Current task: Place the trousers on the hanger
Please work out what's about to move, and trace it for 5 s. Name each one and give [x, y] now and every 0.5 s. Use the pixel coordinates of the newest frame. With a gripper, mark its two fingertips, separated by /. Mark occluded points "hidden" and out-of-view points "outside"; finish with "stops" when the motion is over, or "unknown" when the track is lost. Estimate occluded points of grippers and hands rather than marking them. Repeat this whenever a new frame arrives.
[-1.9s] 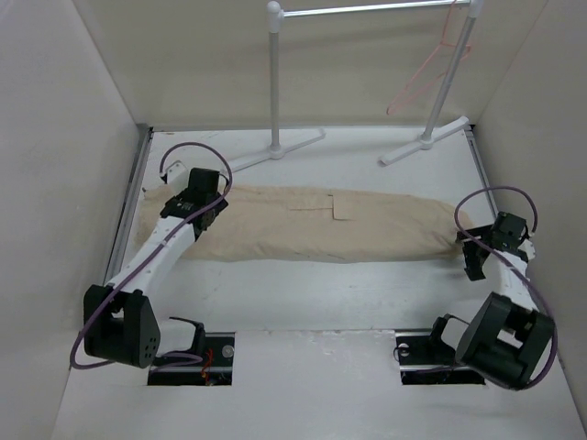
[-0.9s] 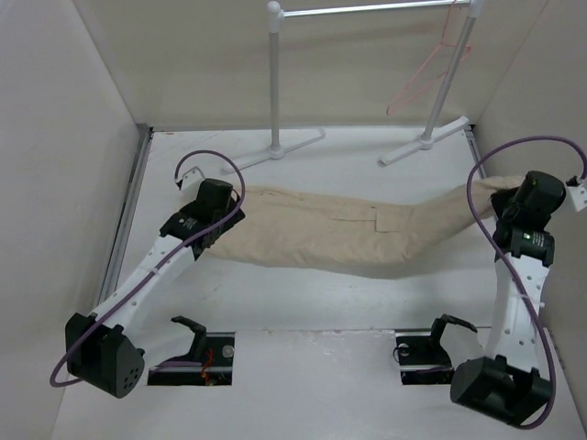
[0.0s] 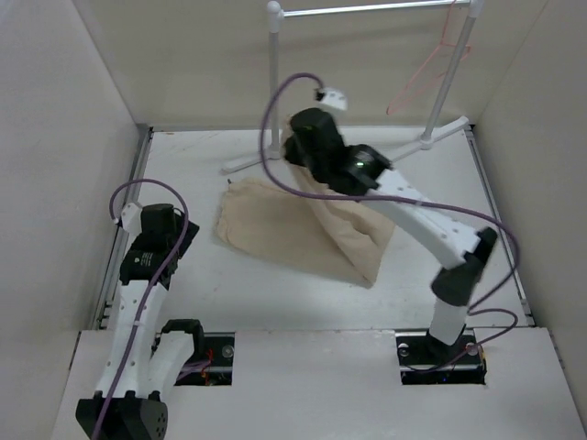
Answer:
beige trousers: [312, 225] [296, 234] [292, 229] [283, 236] [275, 244] [272, 246] [271, 248] [271, 249] [272, 249] [269, 248] [266, 247]
robot's left gripper: [178, 246]/[191, 227] [159, 226]/[172, 204] [240, 210]/[257, 198] [211, 239]/[226, 226] [266, 189]/[286, 180] [323, 204]/[339, 201] [333, 217]/[348, 214] [328, 217]/[345, 214] [287, 206]/[302, 199] [213, 253]/[223, 243] [196, 249]/[207, 238]
robot's right gripper: [289, 142]/[290, 142] [224, 211]/[243, 210] [333, 222]/[342, 225] [349, 273]/[354, 275] [355, 258]/[359, 260] [342, 251]/[353, 254] [351, 256]/[351, 256] [353, 270]/[363, 273] [327, 256]/[327, 256] [311, 257]/[311, 258] [304, 237]/[316, 243]

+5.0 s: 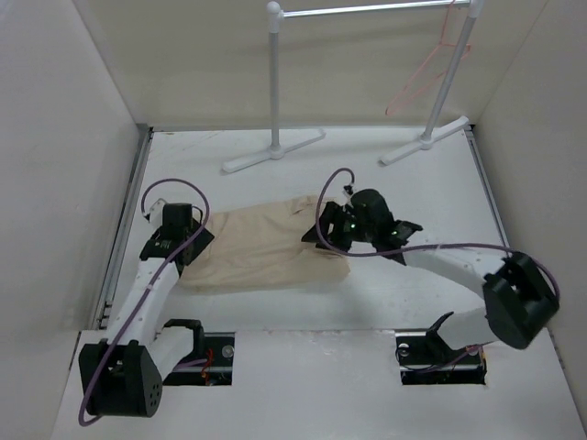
pink wire hanger: [433, 67] [433, 67] [433, 67] [432, 66] [434, 61] [419, 82] [377, 137] [352, 182] [351, 193] [352, 200] [347, 217]
robot's left gripper: [196, 249]/[207, 237] [259, 234]/[263, 233] [265, 230]/[269, 228] [265, 230]/[270, 228] [263, 229]/[271, 226] [277, 189]/[288, 183] [305, 166]/[320, 160] [346, 175]/[362, 170] [349, 180]/[362, 179] [360, 184]/[362, 183] [345, 199]/[347, 198]
robot's right gripper: [304, 237]/[316, 243] [390, 94]/[396, 100] [402, 85]/[411, 95] [391, 93]/[393, 96] [393, 87]/[395, 89] [373, 115]/[374, 116] [364, 158]/[364, 158] [356, 219]/[356, 219] [361, 223]/[361, 223] [360, 231]/[365, 230] [377, 227]/[386, 229]

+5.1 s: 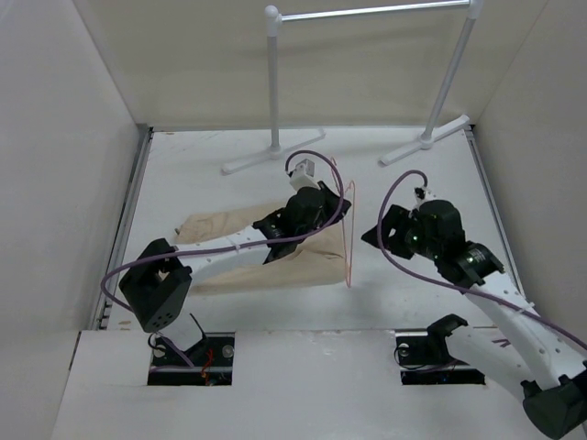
pink wire hanger: [346, 222] [352, 226] [351, 232] [357, 254] [350, 246] [353, 247] [353, 250] [350, 253] [347, 251] [344, 248] [331, 248]
robot's left gripper: [347, 202]/[349, 201] [355, 204]/[357, 203] [332, 219]/[334, 218] [335, 252]/[337, 251] [332, 240]/[334, 239] [337, 238]/[339, 237] [342, 239]/[344, 238] [341, 238]/[343, 237] [333, 240]/[335, 239] [332, 237]/[334, 236] [322, 236]/[324, 236]
robot's right gripper: [363, 236]/[378, 242] [347, 243]/[348, 244] [358, 241]/[358, 241] [357, 246]/[367, 252] [370, 223]/[385, 230] [364, 238]/[365, 239] [356, 241]/[356, 241] [349, 231]/[361, 238] [350, 235]/[355, 238] [335, 238]/[345, 244] [339, 229]/[339, 229]

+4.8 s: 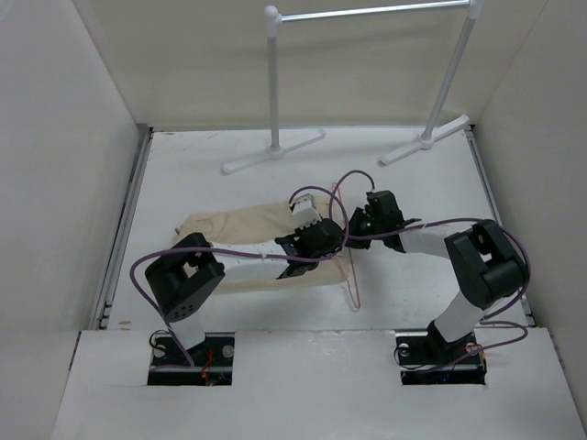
beige trousers: [266, 247] [278, 242] [278, 244] [281, 243] [288, 239] [291, 237] [293, 232] [297, 218] [323, 196] [359, 147] [385, 120]
pink wire hanger: [343, 247] [309, 250] [293, 254] [286, 253] [292, 241] [295, 235] [297, 230] [308, 201] [330, 166] [369, 105] [397, 72]
robot's left gripper: [330, 236]/[332, 235] [298, 241]/[300, 241] [272, 244]/[274, 243] [280, 236]/[282, 236] [290, 218]/[293, 218] [295, 211]/[297, 210] [293, 208]/[296, 208] [294, 179]/[310, 176] [282, 159]/[323, 155] [229, 164]/[268, 154] [235, 209]/[270, 198]
robot's right gripper: [335, 241]/[335, 241] [352, 217]/[352, 217] [359, 231]/[359, 231] [357, 227]/[366, 236] [330, 240]/[334, 240] [287, 260]/[297, 257] [287, 250]/[287, 250] [301, 225]/[301, 225] [318, 192]/[318, 192] [352, 122]/[352, 122] [379, 79]/[379, 79]

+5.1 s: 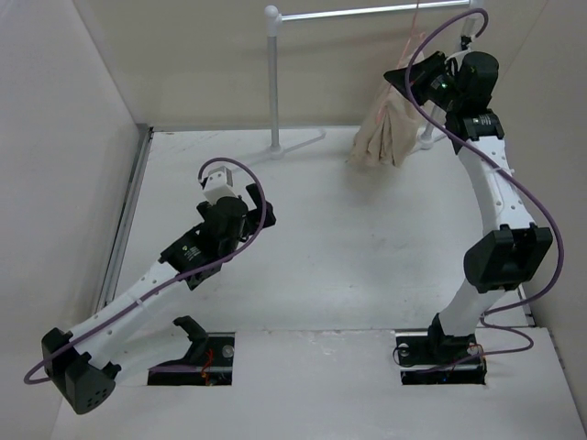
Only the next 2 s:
robot's left gripper: [237, 215]/[271, 204] [238, 220]/[271, 208] [237, 222]/[268, 208] [232, 224]/[262, 208] [237, 239]/[268, 225]
robot's right gripper: [386, 74]/[386, 74] [394, 79]/[394, 79] [396, 77]/[398, 83] [404, 70]/[412, 89] [420, 145]/[437, 166]

